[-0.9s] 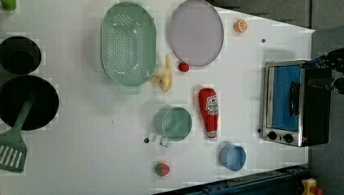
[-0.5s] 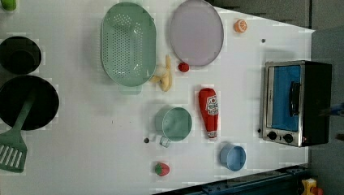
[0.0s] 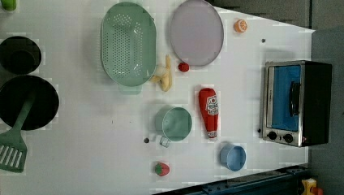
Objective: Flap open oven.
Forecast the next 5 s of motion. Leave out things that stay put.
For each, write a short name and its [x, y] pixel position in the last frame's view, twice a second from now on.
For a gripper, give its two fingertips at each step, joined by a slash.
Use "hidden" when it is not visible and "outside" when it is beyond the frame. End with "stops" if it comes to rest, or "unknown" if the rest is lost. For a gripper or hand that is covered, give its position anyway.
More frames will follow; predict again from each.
blue oven door with black handle: [286, 98] [286, 98] [286, 98] [286, 98] [286, 98] [286, 98] [286, 98] [286, 98] [285, 98] [277, 98] [264, 97]
robot gripper: outside [316, 124]/[320, 128] [312, 110]/[314, 114] [310, 102]/[311, 105] [306, 99]/[307, 103] [301, 99]/[301, 102] [295, 100]/[296, 103] [294, 99]/[294, 102] [288, 97]/[288, 101] [271, 96]/[272, 99] [249, 96]/[249, 100]

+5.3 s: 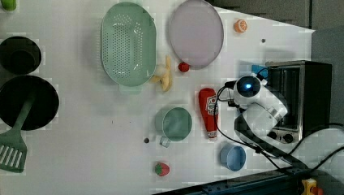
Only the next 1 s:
robot gripper: [240, 97]/[241, 101] [242, 87]/[244, 90] [244, 76]/[248, 80]

